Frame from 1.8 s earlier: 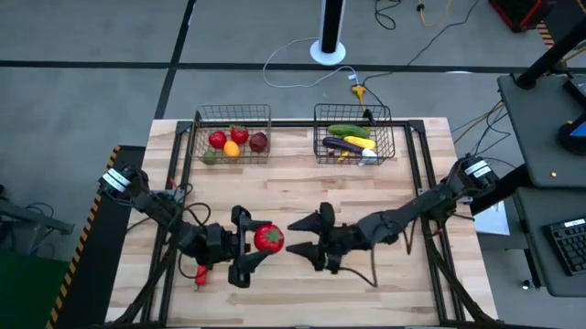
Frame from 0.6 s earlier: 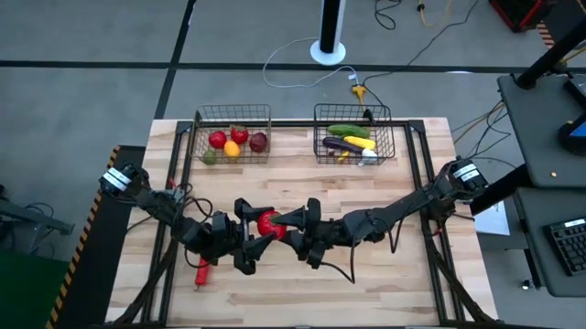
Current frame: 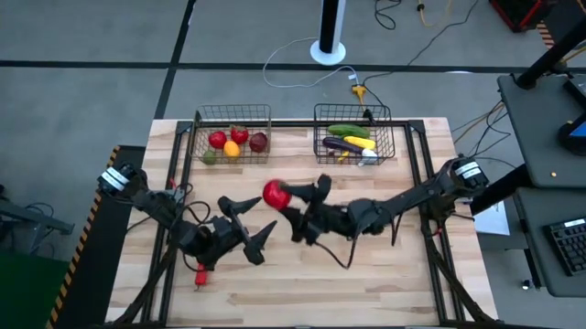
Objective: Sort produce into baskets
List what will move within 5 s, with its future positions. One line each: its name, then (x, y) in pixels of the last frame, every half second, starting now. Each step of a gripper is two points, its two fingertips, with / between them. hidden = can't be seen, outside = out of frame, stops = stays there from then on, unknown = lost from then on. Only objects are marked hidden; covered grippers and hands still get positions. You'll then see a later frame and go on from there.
red tomato: (277, 194) (264, 138) (255, 122) (256, 127) (252, 136) (250, 144) (247, 150) stops
red chili pepper: (202, 270) (202, 270) (202, 270) (202, 270) (202, 270) (202, 270) (202, 270) (202, 270) hidden hidden (246, 256)
robot's left gripper: (262, 199)/(276, 222) (243, 213)/(259, 233) (239, 224)/(254, 247) (238, 227)/(252, 250) (238, 227)/(252, 250) (241, 224)/(256, 247) (271, 239)/(283, 265) (261, 236)/(272, 257) (195, 262)/(215, 271) (197, 260)/(211, 267) (234, 256)/(237, 259)
robot's right gripper: (274, 204)/(280, 189) (263, 149)/(268, 132) (254, 130)/(259, 119) (256, 131)/(261, 119) (257, 134)/(264, 119) (267, 148)/(270, 129) (303, 170)/(304, 149) (315, 174)/(316, 154) (314, 176)/(315, 156) (314, 176)/(315, 156) (309, 185)/(310, 166)

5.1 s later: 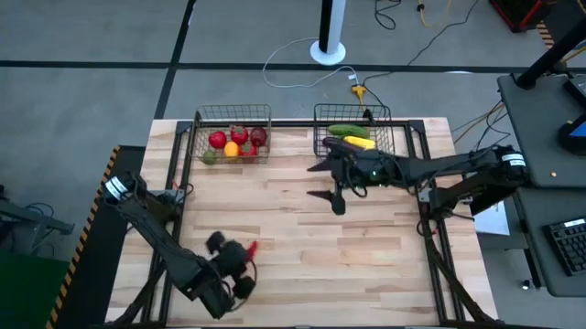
red chili pepper: (246, 256) (267, 249) (283, 242) (283, 240) (285, 236) (299, 215) (317, 175) hidden (342, 133) (337, 135) (334, 136)
robot's left gripper: (246, 254)/(249, 257) (283, 249)/(284, 254) (291, 238)/(292, 243) (291, 235)/(293, 239) (290, 230)/(293, 239) (278, 217)/(286, 234) (273, 215)/(283, 234) (273, 215)/(283, 233) (273, 214)/(283, 232) (273, 204)/(285, 221) (290, 179)/(301, 195)
robot's right gripper: (308, 191)/(308, 171) (307, 228)/(304, 208) (297, 241)/(290, 220) (289, 244)/(284, 230) (288, 240)/(287, 236) (290, 225)/(289, 221) (308, 178)/(310, 174) (332, 129)/(334, 125) (341, 126)/(347, 118) (324, 151)/(330, 139) (322, 178)/(324, 163)

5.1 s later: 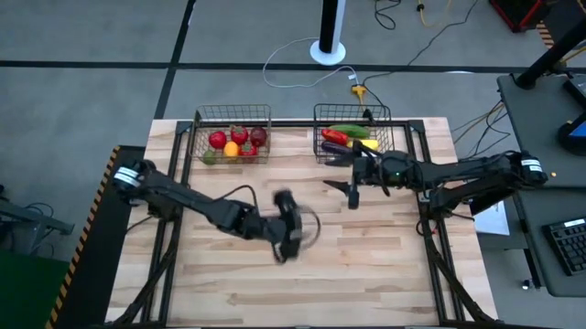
robot's left gripper: (308, 205)/(312, 225) (303, 233)/(289, 251) (258, 174)/(253, 196) (227, 178)/(223, 199) (228, 182)/(224, 202) (229, 182)/(225, 202) (232, 184)/(228, 203) stops
robot's right gripper: (323, 179)/(325, 164) (324, 185)/(325, 170) (326, 187)/(327, 172) (328, 190)/(329, 176) (348, 190)/(348, 176) (372, 195)/(370, 180) (376, 197)/(375, 181) (372, 198)/(370, 184) stops

